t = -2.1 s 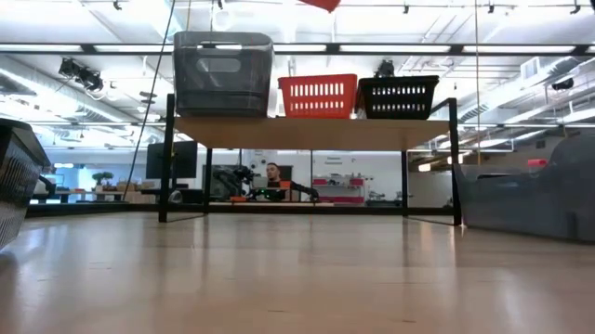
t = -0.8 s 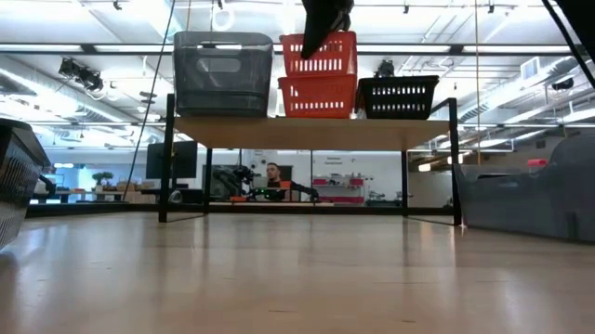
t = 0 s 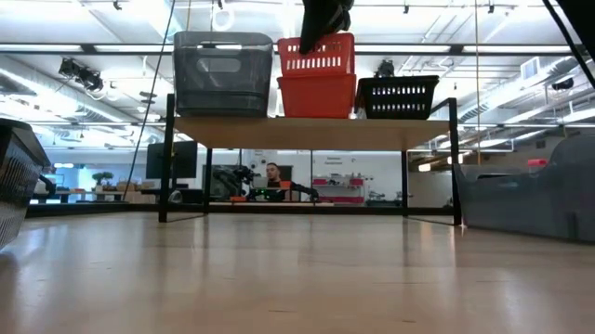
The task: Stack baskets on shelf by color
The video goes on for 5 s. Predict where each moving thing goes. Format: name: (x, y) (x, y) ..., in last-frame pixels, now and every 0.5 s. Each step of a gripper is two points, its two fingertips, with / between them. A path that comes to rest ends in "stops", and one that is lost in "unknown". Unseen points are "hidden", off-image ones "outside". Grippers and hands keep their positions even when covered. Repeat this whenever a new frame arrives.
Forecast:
red slotted basket: (316, 58) (321, 69) (319, 93) stops
robot's right gripper: (303, 53)/(305, 57) (316, 93)/(318, 93) (310, 77)/(312, 78) (311, 80)/(312, 80) (322, 98)/(320, 97) (324, 92)/(322, 91) (324, 96)/(322, 96) (314, 95)/(314, 94) stops

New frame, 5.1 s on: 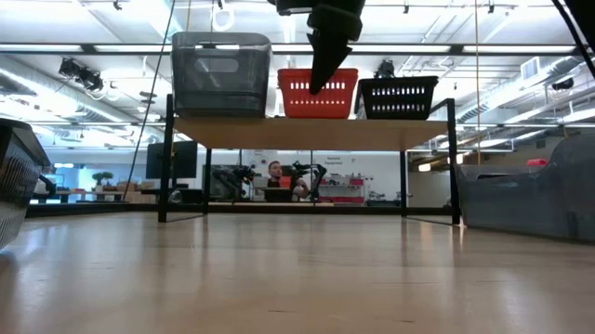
black slotted basket: (7, 184) (7, 184) (7, 184) (7, 184) (7, 184) (7, 184) (7, 184) (7, 184) (11, 184) (77, 198) (210, 190)
robot's left gripper: outside outside outside outside outside outside outside outside outside outside (230, 210)/(229, 211)
robot's right gripper: (313, 93)/(314, 92) (302, 58)/(304, 56) outside/(340, 8) (389, 93)/(377, 97) (361, 127)/(356, 111) (372, 129)/(361, 109) (410, 120)/(405, 101) (453, 110)/(448, 93) (466, 104)/(461, 88) (467, 104)/(462, 88) (474, 100)/(468, 84)

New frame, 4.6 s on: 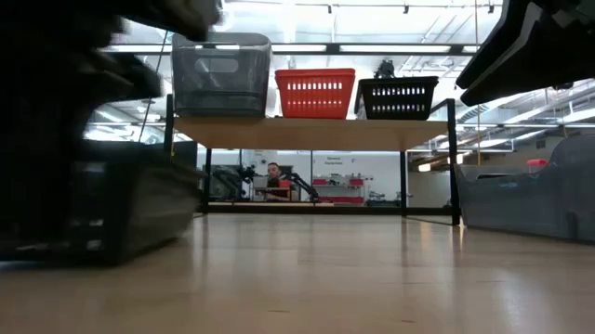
black slotted basket: (93, 201) (240, 187) (274, 197) (302, 205) (302, 205) (302, 205) (302, 205) (302, 205) (305, 205) (312, 204) (316, 158)
robot's left gripper: (61, 230)/(58, 231) (222, 212)/(221, 212) (315, 178)/(309, 182) (341, 87)/(334, 79) outside outside outside outside stops
robot's right gripper: (467, 104)/(462, 88) (478, 93)/(471, 78) (481, 84)/(473, 70) (480, 80)/(473, 67) (447, 35)/(444, 29) (367, 37)/(356, 45) (310, 89)/(311, 95) (299, 125)/(300, 129) (305, 142)/(305, 145) (304, 215)/(304, 207) (298, 199)/(298, 198)

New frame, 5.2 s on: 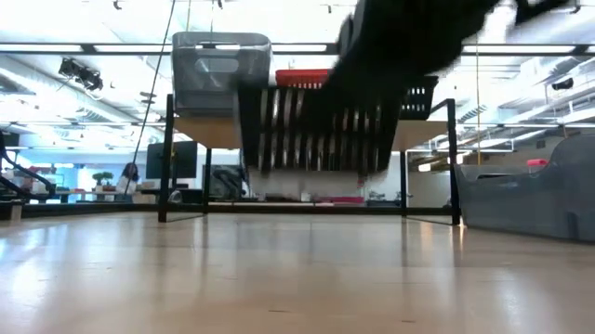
black slotted basket: (318, 128) (380, 43) (401, 23) (396, 47) (392, 68) (394, 78) (395, 89) stops
translucent gray bin: (544, 195) (544, 195) (544, 195) (544, 195) (544, 195) (544, 195) (544, 195) (544, 195) (544, 195) (544, 195) (530, 163)
robot's right gripper: (303, 133)/(303, 133) outside (400, 7)/(400, 7) (384, 56)/(384, 56) (386, 60)/(386, 60) (388, 62)/(387, 64) (420, 26)/(411, 39) outside/(558, 98) outside outside outside

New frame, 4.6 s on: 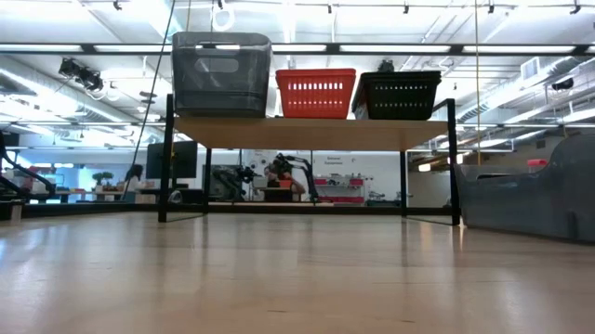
translucent gray bin: (544, 195) (527, 154) (509, 114) (428, 96) (346, 79) (264, 14) (250, 1) (247, 31) (239, 37) (232, 45) (230, 55)
robot's right gripper: outside outside outside (540, 30)/(537, 31) (475, 38)/(472, 39) outside outside outside (257, 5)/(258, 7) (257, 4)/(258, 10) outside

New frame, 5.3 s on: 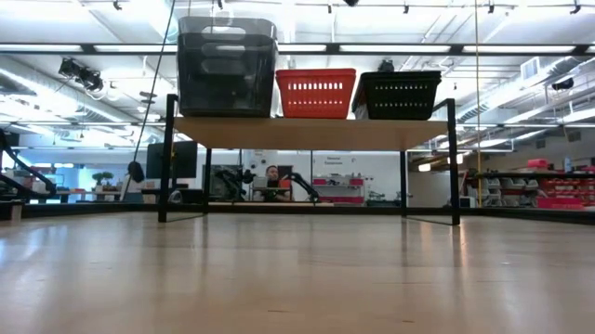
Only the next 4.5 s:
robot's right gripper: outside (385, 90)/(360, 108) (483, 198)/(452, 190) (521, 236)/(493, 217) (513, 233)/(488, 214) (514, 233)/(488, 214) (514, 233)/(488, 214) (513, 233)/(488, 214) (490, 222)/(470, 202) (485, 217)/(469, 200)

